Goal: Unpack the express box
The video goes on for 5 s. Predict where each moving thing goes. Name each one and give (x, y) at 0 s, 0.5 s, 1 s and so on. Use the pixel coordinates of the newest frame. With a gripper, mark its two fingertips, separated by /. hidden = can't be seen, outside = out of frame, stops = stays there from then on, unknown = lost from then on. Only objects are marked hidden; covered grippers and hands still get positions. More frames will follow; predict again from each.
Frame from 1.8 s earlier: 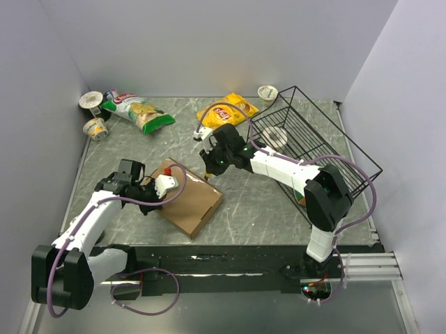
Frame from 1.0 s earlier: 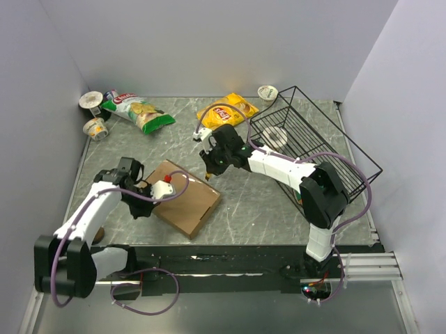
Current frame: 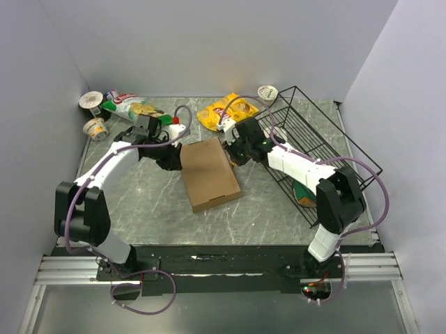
brown cardboard box: (210, 175) (210, 175) (210, 175) (196, 171) (199, 180) stops
yellow utility knife: (233, 162) (233, 162) (233, 162) (233, 162) (221, 161) (224, 156) (226, 155) stops
robot's left gripper: (182, 168)/(182, 168) (186, 174)/(186, 174) (185, 177)/(185, 177) (175, 185)/(175, 185) (174, 197)/(174, 197) (168, 188)/(168, 188) (174, 183)/(174, 183) (173, 185)/(173, 185) (167, 203)/(167, 203) (174, 184)/(174, 184) (175, 185)/(175, 185)
robot's right gripper: (233, 159)/(235, 157) (233, 159)/(235, 157) (233, 159)/(235, 157) (232, 160)/(234, 158) (218, 158)/(220, 156) (221, 154)/(223, 152) (225, 151)/(227, 149) stops

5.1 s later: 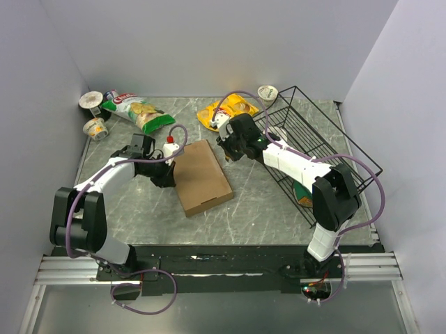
brown cardboard box: (200, 178) (200, 178) (200, 178) (200, 177) (199, 177) (198, 176) (194, 173) (188, 169) (191, 168) (187, 169) (186, 169)
yellow utility knife: (227, 157) (227, 157) (226, 158) (225, 159) (224, 159) (223, 160) (216, 160) (206, 159) (204, 160) (203, 161) (211, 167)
robot's left gripper: (175, 185)/(175, 185) (178, 179)/(178, 179) (177, 183)/(177, 183) (176, 184)/(176, 184) (174, 184)/(174, 184) (174, 186)/(174, 186) (164, 195)/(164, 195) (163, 194)/(163, 194) (159, 195)/(160, 196) (150, 144)/(154, 146) (160, 111)/(166, 113)
robot's right gripper: (227, 153)/(229, 151) (227, 153)/(229, 151) (225, 155)/(227, 153) (224, 155)/(226, 153) (224, 155)/(226, 153) (222, 156)/(224, 154) (215, 161)/(216, 159) (202, 159)/(203, 157) (203, 158)/(204, 156) (203, 157)/(205, 155) (216, 166)/(218, 164)

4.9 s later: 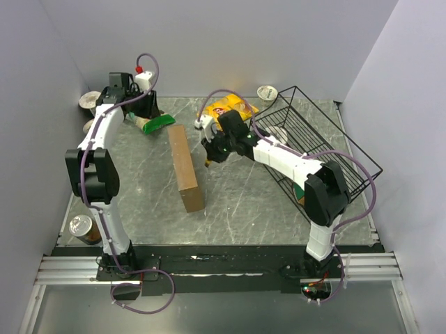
brown cardboard box: (186, 169) (186, 169) (186, 169) (189, 167) (192, 161) (192, 161) (194, 167) (198, 175) (204, 185) stops
yellow utility knife: (208, 161) (222, 188) (200, 201) (207, 193) (221, 177) (222, 179) (222, 177) (222, 172) (232, 173) (248, 202) (233, 218)
robot's left gripper: (155, 113)/(161, 115) (172, 116)/(177, 118) (174, 120)/(179, 122) (169, 145)/(173, 147) (172, 165)/(175, 167) (161, 116)/(162, 117) (177, 126)/(179, 127) (174, 149)/(177, 151) (173, 163)/(176, 165) (173, 154)/(176, 155) (189, 142)/(190, 143)
robot's right gripper: (208, 158)/(210, 156) (223, 185)/(223, 183) (199, 200)/(199, 197) (207, 193)/(208, 190) (222, 171)/(223, 169) (224, 176)/(225, 173) (217, 180)/(217, 177) (221, 167)/(223, 164) (232, 167)/(233, 165) (245, 203)/(246, 200) (232, 218)/(232, 215)

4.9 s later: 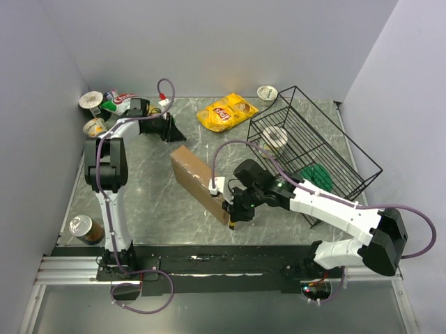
brown cardboard box: (203, 185) (198, 183) (193, 178) (192, 174) (191, 169) (185, 169) stops
yellow utility knife: (232, 222) (237, 204) (238, 187) (239, 182) (236, 177) (227, 172) (236, 169) hidden hidden hidden hidden
robot's left gripper: (185, 138)/(187, 139) (192, 157)/(192, 158) (182, 164)/(183, 165) (176, 159)/(178, 161) (171, 154)/(173, 155) (166, 156)/(172, 157) (157, 146)/(164, 147) (152, 114)/(163, 123) (173, 135)/(181, 145) (178, 143)/(186, 152) (178, 144)/(187, 152)
robot's right gripper: (231, 219)/(232, 217) (234, 206)/(234, 203) (236, 186)/(237, 183) (235, 180)/(237, 178) (234, 175)/(236, 172) (224, 169)/(225, 167) (231, 170)/(232, 168) (247, 129)/(250, 127) (236, 116)/(238, 115) (223, 126)/(226, 124) (225, 130)/(227, 129)

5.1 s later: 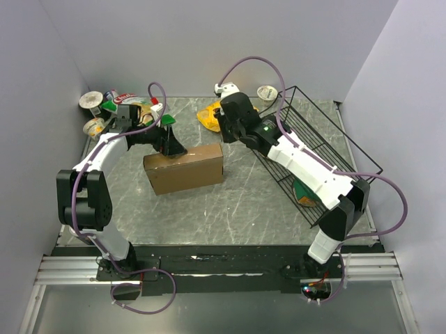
yellow utility knife: hidden hidden hidden hidden hidden hidden hidden hidden (224, 145) hidden (221, 170)
robot's left gripper: (178, 144)/(187, 151) (178, 144)/(187, 151) (178, 144)/(187, 150) (178, 141)/(190, 148) (178, 140)/(190, 147) (170, 150)/(183, 157) (172, 153)/(183, 158) (173, 154)/(183, 158) (173, 154)/(183, 158) (156, 123)/(169, 131) (114, 171)/(131, 172)
robot's right gripper: (223, 131)/(226, 130) (222, 134)/(225, 133) (221, 135)/(224, 134) (224, 138)/(227, 137) (225, 143)/(228, 142) (211, 135)/(214, 134) (215, 142)/(217, 141) (219, 146)/(222, 144) (223, 144)/(226, 142) (238, 169)/(240, 167) (222, 169)/(224, 167)

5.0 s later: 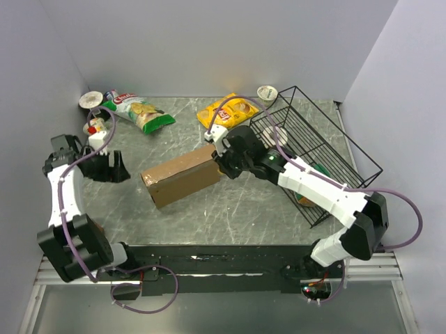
brown cardboard box: (181, 175) (181, 175) (202, 168) (203, 167) (203, 167) (203, 167) (204, 166) (206, 165) stops
yellow utility knife: (221, 170) (220, 172) (231, 166) (216, 149) (178, 155) (170, 163) hidden hidden hidden hidden hidden
robot's left gripper: (113, 174)/(130, 176) (139, 188)/(150, 198) (174, 177)/(181, 190) (166, 182)/(175, 198) (146, 146)/(151, 156) (190, 147)/(187, 156) (191, 153)/(189, 158) (190, 149)/(193, 155) stops
robot's right gripper: (221, 169)/(223, 167) (220, 171)/(222, 168) (232, 165)/(234, 162) (218, 146)/(220, 143) (179, 153)/(181, 150) (171, 161)/(172, 158) (170, 166)/(171, 163) (170, 164)/(172, 162) (171, 163)/(173, 160) stops

